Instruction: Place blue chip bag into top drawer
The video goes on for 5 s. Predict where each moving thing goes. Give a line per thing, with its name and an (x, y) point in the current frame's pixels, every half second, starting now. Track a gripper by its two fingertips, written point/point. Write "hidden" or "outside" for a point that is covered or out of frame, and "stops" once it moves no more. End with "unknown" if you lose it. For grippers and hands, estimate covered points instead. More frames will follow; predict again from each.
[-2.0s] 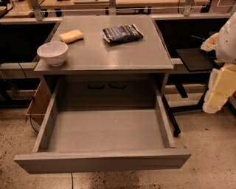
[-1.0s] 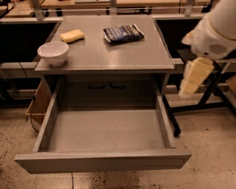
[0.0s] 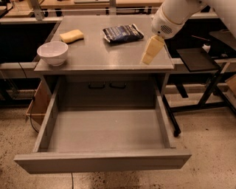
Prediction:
blue chip bag: (123, 34) (123, 34) (123, 34) (123, 34) (123, 34) (123, 34) (123, 34) (122, 33) (119, 33) (117, 33) (113, 34)
gripper with yellow fingers: (143, 63)/(152, 18) (141, 64)/(152, 18) (131, 62)/(143, 19) (122, 57)/(133, 20) (116, 52)/(126, 20) (116, 50)/(126, 21) (116, 48)/(126, 22) (118, 46)/(129, 24) (121, 41)/(128, 26) (124, 36)/(128, 27) (122, 32)/(124, 29)

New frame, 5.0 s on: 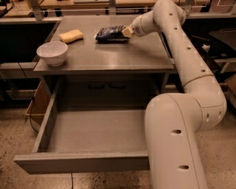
blue chip bag: (113, 34) (117, 39) (125, 44) (124, 51) (125, 59) (125, 66) (125, 73) (125, 92) (125, 110) (122, 114) (120, 119)
gripper with yellow fingers: (122, 32)/(124, 29) (128, 31)/(129, 28) (136, 33)/(137, 30) (137, 43)/(138, 39) (138, 53)/(139, 49) (139, 63)/(141, 59) (140, 73)/(142, 69) (137, 84)/(138, 80) (133, 95)/(133, 91) (130, 100)/(130, 97) (126, 103)/(126, 100)

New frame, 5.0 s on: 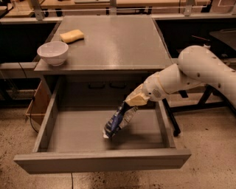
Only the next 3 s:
blue chip bag: (120, 119) (116, 119) (116, 118) (119, 119) (121, 125) stops
gripper with yellow fingers: (126, 103)/(126, 100) (124, 105)/(124, 102) (125, 104)/(125, 101) (127, 105)/(129, 97) (126, 111)/(135, 90) (135, 110)/(147, 80) (153, 104)/(165, 72)

